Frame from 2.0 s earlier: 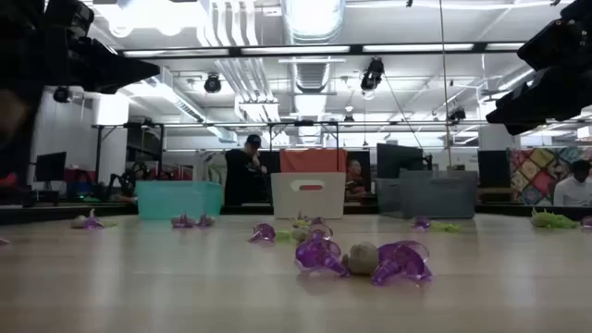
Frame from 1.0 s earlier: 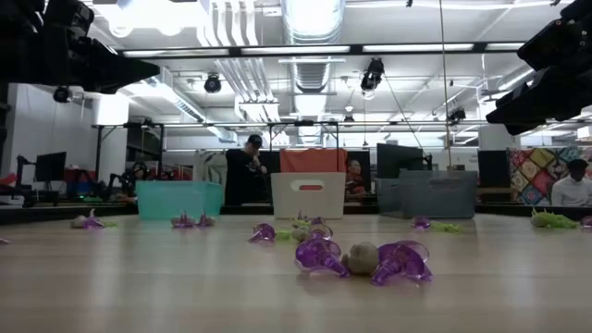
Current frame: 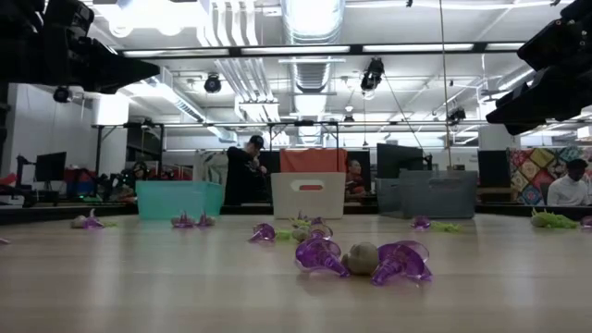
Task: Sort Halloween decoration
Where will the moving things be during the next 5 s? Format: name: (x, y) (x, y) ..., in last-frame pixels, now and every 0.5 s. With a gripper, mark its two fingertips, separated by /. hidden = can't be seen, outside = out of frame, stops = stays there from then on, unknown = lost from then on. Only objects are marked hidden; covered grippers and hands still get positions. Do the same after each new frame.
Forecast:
robot's left gripper: (159, 72)/(159, 72) (159, 72)/(159, 72) (159, 72)/(159, 72) (159, 72)/(159, 72) (159, 72)/(159, 72) (159, 47)/(159, 47) (165, 30)/(165, 30) (188, 55)/(188, 55) (199, 60)/(199, 60) (210, 69)/(210, 69) (211, 68)/(211, 68)
robot's right gripper: (493, 134)/(491, 135) (493, 134)/(491, 135) (493, 134)/(491, 135) (493, 134)/(491, 135) (486, 136)/(484, 135) (483, 126)/(481, 126) (444, 69)/(444, 72) (434, 98)/(434, 100) (416, 78)/(416, 81) (397, 64)/(397, 67) (391, 76)/(391, 79)

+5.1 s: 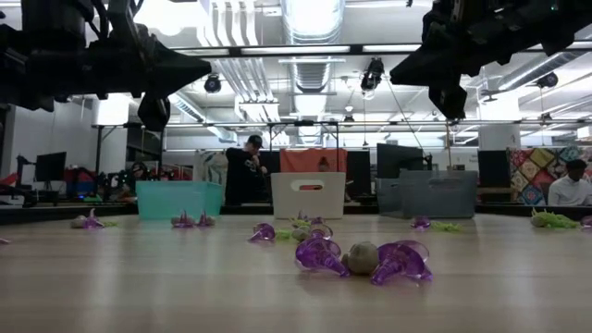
purple plastic ring: (422, 223) (422, 223) (422, 223) (422, 223) (422, 223) (422, 223) (422, 223) hidden hidden hidden (372, 169)
robot's left gripper: (211, 69)/(211, 69) (213, 78)/(213, 78) (215, 85)/(215, 85) stops
robot's right gripper: (390, 79)/(390, 82) (385, 103)/(386, 105) (400, 135)/(400, 137) (406, 174)/(405, 174) (405, 189)/(404, 189) (401, 184)/(397, 184) (411, 197)/(408, 197) (419, 229)/(417, 227) (416, 222)/(416, 222) (405, 196)/(405, 196) (353, 151)/(353, 151)

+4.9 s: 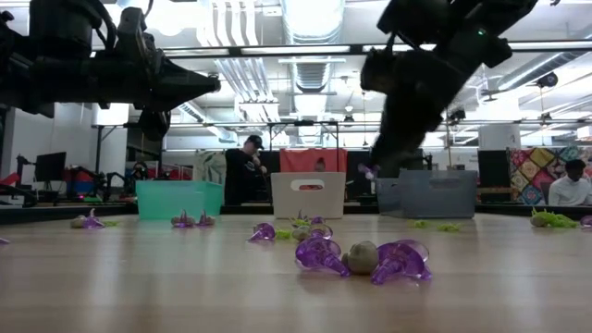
purple plastic ring: (368, 171) (388, 161) (408, 151) hidden hidden hidden hidden hidden hidden hidden hidden
robot's left gripper: (215, 86)/(215, 86) (215, 85)/(215, 85) (215, 85)/(215, 85) (215, 85)/(215, 85) (215, 87)/(215, 87) (215, 87)/(215, 87) (214, 81)/(214, 81) (208, 62)/(208, 62) (227, 71)/(227, 71) (122, 155)/(122, 155) (108, 189)/(108, 189)
robot's right gripper: (363, 161)/(363, 161) (347, 124)/(347, 124) (409, 149)/(409, 149) (412, 174)/(412, 174) (401, 176)/(405, 176) (383, 148)/(389, 152) (380, 84)/(382, 93) (410, 78)/(405, 89) (401, 81)/(397, 91) (397, 79)/(393, 89) (392, 81)/(389, 90)

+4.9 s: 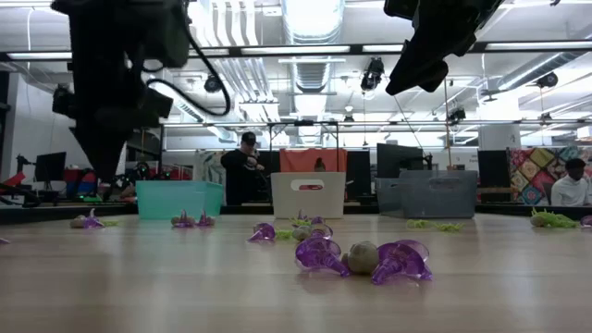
green toy spider: (108, 224) (108, 224) (108, 224) (108, 224) (109, 223) (129, 215) (168, 186) (218, 120) (226, 100) (191, 169) hidden
robot's left gripper: (106, 183)/(106, 183) (114, 198)/(118, 201) (122, 202)/(129, 207) (112, 215)/(118, 220) (118, 222)/(119, 223) (137, 212)/(137, 212) (171, 185)/(171, 185) (225, 109)/(225, 109) (225, 100)/(225, 100) (191, 166)/(191, 166) (182, 190)/(182, 190)
robot's right gripper: (393, 81)/(390, 91) (386, 74)/(383, 84) (386, 74)/(383, 84) (384, 72)/(381, 82) (379, 66)/(376, 77) (379, 66)/(376, 77) (379, 66)/(376, 77) (380, 67)/(376, 77) (380, 67)/(376, 76) (375, 73)/(372, 80) (373, 74)/(371, 81)

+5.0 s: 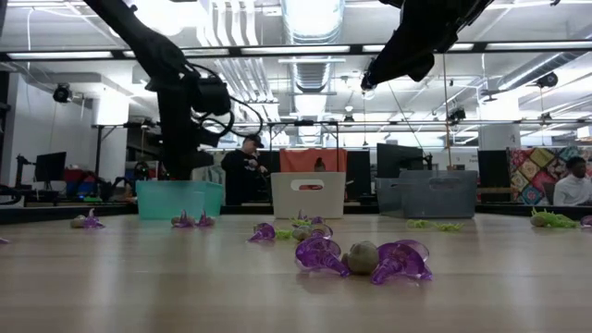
robot's left gripper: (182, 190)/(182, 190) (181, 195)/(181, 195) (179, 194)/(181, 196) (190, 160)/(193, 162) (223, 91)/(226, 88) (229, 84)/(229, 80) (239, 104)/(239, 100) (242, 112)/(244, 107) (244, 100)/(245, 95) stops
robot's right gripper: (373, 74)/(371, 81) (373, 73)/(371, 80) (368, 75)/(367, 82) (356, 67)/(357, 73) (347, 47)/(349, 54) (343, 37)/(345, 46) (342, 64)/(344, 69) (335, 133)/(335, 132) (310, 133)/(310, 134) (299, 171)/(301, 170) (302, 203)/(305, 202)

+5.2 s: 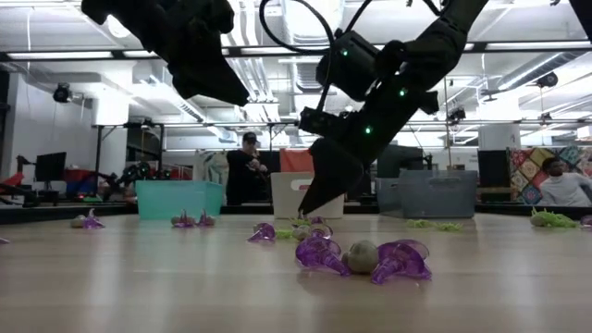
purple plastic ring: (302, 218) (302, 218) (302, 218) (302, 218) (302, 218) (302, 218) (301, 218) (300, 218) (300, 218) (325, 198) (356, 172)
robot's left gripper: (244, 103)/(245, 99) (245, 102)/(246, 98) (245, 102)/(246, 98) (245, 102)/(246, 98) (245, 102)/(246, 98) (249, 98)/(250, 93) (249, 97)/(250, 92) (250, 97)/(251, 92) (250, 97)/(251, 92) (250, 96)/(251, 91) (256, 88)/(258, 82)
robot's right gripper: (303, 212)/(307, 210) (301, 218)/(304, 216) (296, 214)/(300, 212) (296, 214)/(300, 212) (298, 216)/(301, 214) (299, 218)/(302, 216) (298, 216)/(301, 215) (298, 217)/(301, 215) (300, 217)/(300, 217) (296, 198)/(296, 198) (312, 137)/(312, 137)

